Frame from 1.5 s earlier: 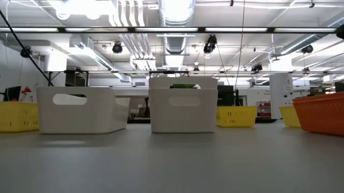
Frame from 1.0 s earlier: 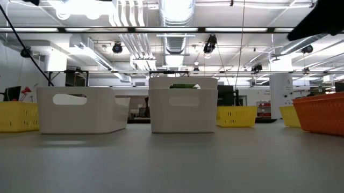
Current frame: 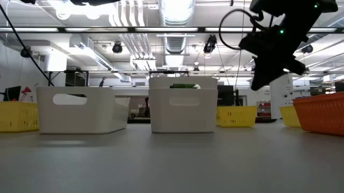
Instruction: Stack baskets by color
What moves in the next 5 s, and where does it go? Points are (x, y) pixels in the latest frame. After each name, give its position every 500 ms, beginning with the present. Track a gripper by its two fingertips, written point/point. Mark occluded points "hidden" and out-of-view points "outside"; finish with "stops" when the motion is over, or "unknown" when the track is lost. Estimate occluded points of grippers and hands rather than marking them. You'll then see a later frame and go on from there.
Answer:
yellow slotted basket: (310, 116) (310, 116) (310, 116) (310, 116) (310, 116) (310, 116) (310, 116) (310, 116) (309, 116) (302, 99) (277, 82)
robot's right gripper: (254, 90)/(254, 90) (271, 95)/(281, 97) (278, 101)/(288, 102) (289, 89)/(299, 87) (293, 98)/(302, 96) (288, 102)/(298, 100) (286, 105)/(295, 103) (289, 103)/(297, 100) (295, 119)/(302, 117) (289, 104)/(289, 104) (254, 76)/(254, 76)

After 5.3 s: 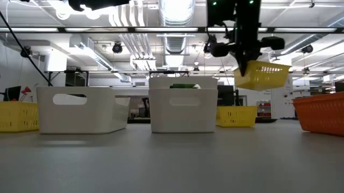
yellow slotted basket: (262, 76) (249, 83) (236, 90) (235, 102) (235, 112) stops
robot's left gripper: outside outside/(128, 0) outside/(128, 2) outside/(128, 2) outside/(128, 2) outside/(128, 1) outside (142, 1)/outside (147, 11)/(148, 2) (142, 40)/(145, 32) (83, 72)/(73, 68)
robot's right gripper: (242, 77)/(242, 77) (219, 86)/(219, 86) (216, 92)/(216, 92) (214, 98)/(218, 97) (213, 95)/(220, 94) (216, 88)/(219, 87) (235, 77)/(235, 77) (221, 51)/(221, 51) (239, 28)/(239, 28) (250, 23)/(250, 23) (250, 25)/(250, 25)

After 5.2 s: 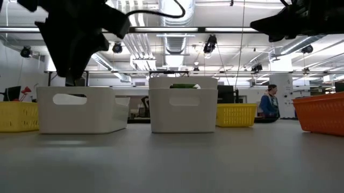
white plastic bin with handles: (83, 110) (90, 92) (98, 74) (112, 49) (150, 28) (170, 47) (175, 67) (179, 83) (181, 91) stops
robot's left gripper: (77, 79)/(66, 77) (70, 103)/(63, 104) (73, 83)/(73, 83) (104, 21)/(104, 21) outside (165, 32)/(165, 32) (171, 53)/(171, 53) (172, 57)/(173, 56) (171, 39)/(170, 40) (169, 61)/(169, 61) (168, 64)/(168, 64)
robot's right gripper: (250, 26)/(250, 26) (250, 26)/(250, 26) (250, 26)/(250, 26) (250, 26)/(250, 26) (250, 26)/(250, 26) (250, 28)/(250, 28) (250, 29)/(250, 29) (250, 31)/(250, 31) stops

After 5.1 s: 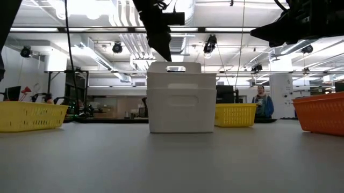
white plastic bin with handles: (181, 90) (181, 90) (181, 89) (181, 89) (185, 87) (185, 87) (185, 87) (184, 87) (176, 84) (166, 81) (162, 70)
pair of nested white plastic bins: (182, 105) (182, 105) (182, 105) (182, 105) (185, 104) (185, 104) (185, 104) (184, 104) (176, 103) (166, 102) (165, 102)
robot's left gripper: (168, 60)/(168, 60) (171, 64)/(171, 64) (171, 65)/(171, 65) (171, 67)/(171, 67) (171, 56)/(171, 56) (152, 37)/(152, 37) (147, 51)/(155, 47) (142, 67)/(151, 63) (148, 67)/(151, 66) (154, 63)/(154, 63) (151, 50)/(151, 50)
robot's right gripper: (250, 34)/(250, 34) (250, 35)/(250, 35) (250, 35)/(250, 35) (250, 35)/(250, 35) (250, 36)/(250, 36) (250, 38)/(250, 38) (251, 42)/(251, 42) stops

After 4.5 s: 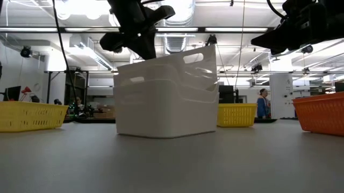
white plastic bin with handles: (166, 81) (162, 70) (159, 61) (161, 60) (162, 58) (162, 60) (163, 78) (163, 83) stops
robot's left gripper: (154, 63)/(154, 63) (151, 50)/(151, 50) (146, 59)/(146, 59) (139, 53)/(139, 53) (153, 63)/(153, 63) (152, 67)/(152, 67) (151, 62)/(156, 58) (181, 21)/(180, 18) (133, 53)/(133, 50) (103, 66)/(105, 64) (102, 62)/(105, 61)
robot's right gripper: (251, 43)/(251, 43) (251, 43)/(251, 43) (252, 45)/(252, 45) (252, 45)/(252, 45) (252, 46)/(252, 46) (252, 46)/(252, 46) (252, 47)/(252, 47) (252, 48)/(252, 48) (248, 36)/(248, 36) (237, 35)/(237, 35) (228, 35)/(228, 35)

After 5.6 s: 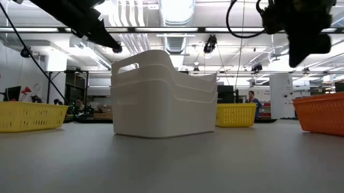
yellow slotted basket: (26, 116) (26, 116) (26, 116) (26, 116) (26, 116) (44, 103) (87, 62) (110, 2) hidden (152, 8) (161, 11)
robot's left gripper: (116, 46)/(118, 46) (121, 46)/(123, 45) (107, 49)/(109, 42) (28, 93)/(32, 94) (36, 96)/(46, 97) (39, 111)/(41, 112) (89, 49)/(89, 49) outside outside outside outside
robot's right gripper: (292, 66)/(292, 66) (246, 61)/(245, 62) (222, 23)/(219, 24) (225, 19)/(221, 20) (224, 22)/(220, 22) (224, 22)/(221, 23) (226, 19)/(221, 23) outside outside outside outside

